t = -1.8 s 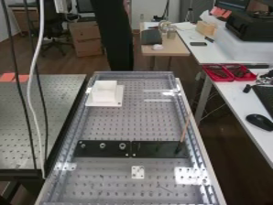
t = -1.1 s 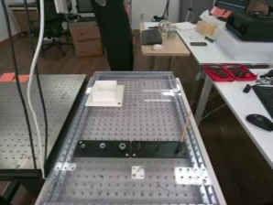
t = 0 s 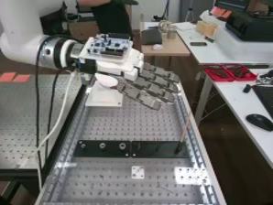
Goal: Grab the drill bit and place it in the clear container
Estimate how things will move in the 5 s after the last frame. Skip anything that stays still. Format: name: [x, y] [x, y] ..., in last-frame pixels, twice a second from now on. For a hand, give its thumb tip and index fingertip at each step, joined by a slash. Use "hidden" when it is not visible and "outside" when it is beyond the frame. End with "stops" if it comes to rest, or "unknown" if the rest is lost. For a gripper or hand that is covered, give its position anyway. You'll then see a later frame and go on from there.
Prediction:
five-fingered robot hand: [144, 97]/[176, 83] [147, 128]/[176, 121] [147, 137]/[173, 135] [149, 141]/[169, 143] [153, 138]/[164, 140] [155, 138]/[166, 138] [156, 138]/[167, 138] [157, 138]/[167, 138] [156, 138]/[166, 138] [156, 138]/[164, 138] [156, 138]/[164, 138]
black-gloved human hand: [131, 2]/[138, 3] [132, 9]/[139, 13] [133, 14]/[140, 19] [133, 17]/[141, 23] [134, 18]/[142, 24] [136, 19]/[143, 24] [136, 19]/[144, 25] stops

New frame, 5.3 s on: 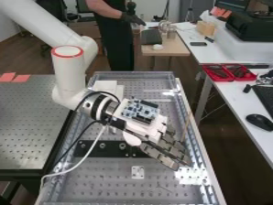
five-fingered robot hand: [156, 138]/[163, 138] [156, 138]/[162, 137] [156, 138]/[161, 137] [157, 138]/[161, 137] [157, 138]/[161, 137] [157, 136]/[161, 136] [156, 130]/[160, 130] [153, 100]/[157, 100] [150, 69]/[153, 68] [149, 69]/[153, 69] [151, 74]/[155, 73]
black-gloved human hand: [137, 20]/[145, 25] [138, 21]/[145, 25] [138, 21]/[145, 25] [138, 21]/[145, 25] [138, 21]/[145, 25] [138, 20]/[145, 23] [138, 15]/[145, 14] outside outside [136, 4]/[142, 3] [136, 6]/[143, 5]

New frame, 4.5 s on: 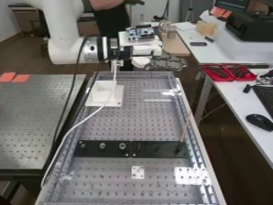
thin dark drill bit: [151, 75] [153, 79] [154, 85] [150, 91] stops
five-fingered robot hand: [149, 69]/[153, 69] [151, 74]/[155, 73] [152, 78]/[157, 77] [151, 76]/[159, 75] [151, 65]/[161, 64] [141, 53]/[158, 49] [135, 47]/[160, 39] [137, 44]/[165, 32] [138, 44]/[169, 30] [139, 41]/[171, 26] [136, 36]/[171, 18]

